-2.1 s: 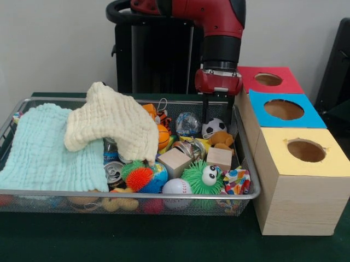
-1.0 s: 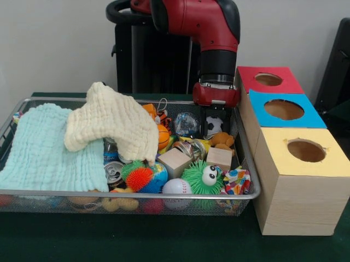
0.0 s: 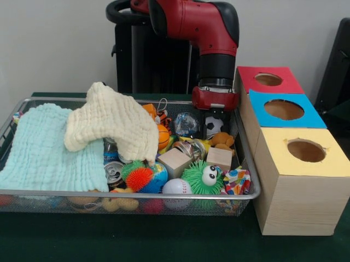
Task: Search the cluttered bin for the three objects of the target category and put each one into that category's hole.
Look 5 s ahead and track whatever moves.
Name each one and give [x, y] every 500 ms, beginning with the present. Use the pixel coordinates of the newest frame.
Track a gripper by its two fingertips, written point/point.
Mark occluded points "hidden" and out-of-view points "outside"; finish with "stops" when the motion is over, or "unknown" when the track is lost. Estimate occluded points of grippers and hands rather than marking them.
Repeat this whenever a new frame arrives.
brown plush monkey: [223, 144] [222, 144] [222, 145] [224, 144] [225, 144] [225, 143] [226, 142] [228, 141] [235, 139] [238, 135] [242, 124]
gripper: [222, 137]/[206, 137] [222, 139]/[206, 138] [222, 140]/[206, 139] [223, 140]/[211, 139] [220, 140]/[220, 140] [222, 140]/[222, 140] [224, 135]/[224, 135] [226, 130]/[226, 130] [231, 124]/[231, 124] [238, 118]/[238, 118] [243, 106]/[243, 106]

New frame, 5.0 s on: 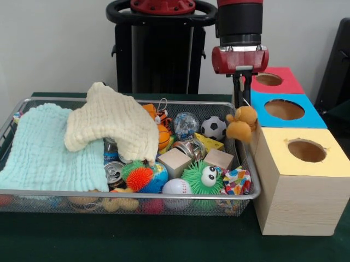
brown plush monkey: [242, 124] [230, 109] [226, 90] [252, 73] [274, 62] [271, 59] [250, 64] [245, 73] [246, 71] [251, 66] [256, 61]
gripper: [243, 107]/[243, 107] [233, 90]/[233, 90] [225, 70]/[225, 70] [245, 54]/[245, 54] [275, 40]/[275, 40] [276, 37]/[276, 37] [254, 41]/[254, 41] [244, 54]/[244, 54] [251, 55]/[251, 55] [258, 49]/[258, 49] [257, 43]/[257, 43]

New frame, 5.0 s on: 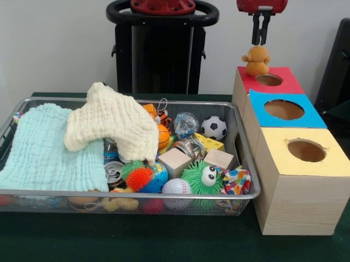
brown plush monkey: [256, 61] [261, 61] [270, 64] [273, 66] [271, 68] [270, 69] [270, 69] hidden hidden hidden hidden
gripper: [257, 42]/[257, 42] [260, 42]/[260, 42] [270, 45]/[270, 45] [276, 46]/[276, 46] [271, 48]/[271, 48] [270, 49]/[270, 49] [270, 49]/[270, 49] [277, 49]/[260, 50] [276, 49]/[260, 49] [265, 46]/[247, 45] [230, 49]/[211, 47]

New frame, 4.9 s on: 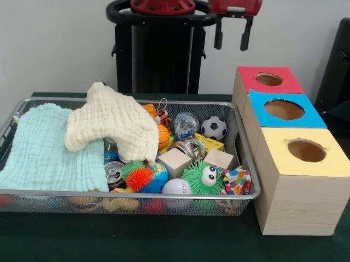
gripper: [235, 48]/[216, 47] [206, 59]/[187, 57] [199, 70]/[181, 70] [189, 77]/[172, 78] [185, 82]/[169, 83] [188, 94]/[172, 95] [184, 99]/[168, 101] [168, 101]/[152, 102] [166, 102]/[149, 104] [181, 106]/[165, 108] [186, 109]/[171, 112]

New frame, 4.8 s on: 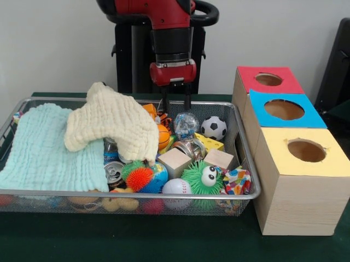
gripper: [185, 108]/[170, 110] [185, 110]/[170, 112] [178, 109]/[163, 111] [168, 111]/[153, 113] [165, 117]/[150, 118] [164, 120]/[155, 121] [159, 121]/[159, 121] [157, 116]/[157, 116] [154, 107]/[154, 107] [166, 108]/[166, 108] [183, 113]/[183, 113]

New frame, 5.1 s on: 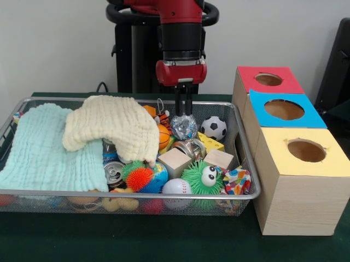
striped plush tiger: [163, 122] [163, 122] [163, 122] [163, 122] [165, 122] [164, 122] [162, 122] [162, 122] [162, 120] [166, 112] [176, 108]
gripper: [187, 113]/[182, 113] [181, 110]/[164, 111] [169, 103]/[153, 104] [170, 103]/[154, 104] [173, 111]/[158, 113] [170, 117]/[155, 118] [161, 120]/[155, 120] [159, 121]/[157, 121] [160, 116]/[157, 116] [165, 103]/[163, 103] [176, 98]/[173, 98]

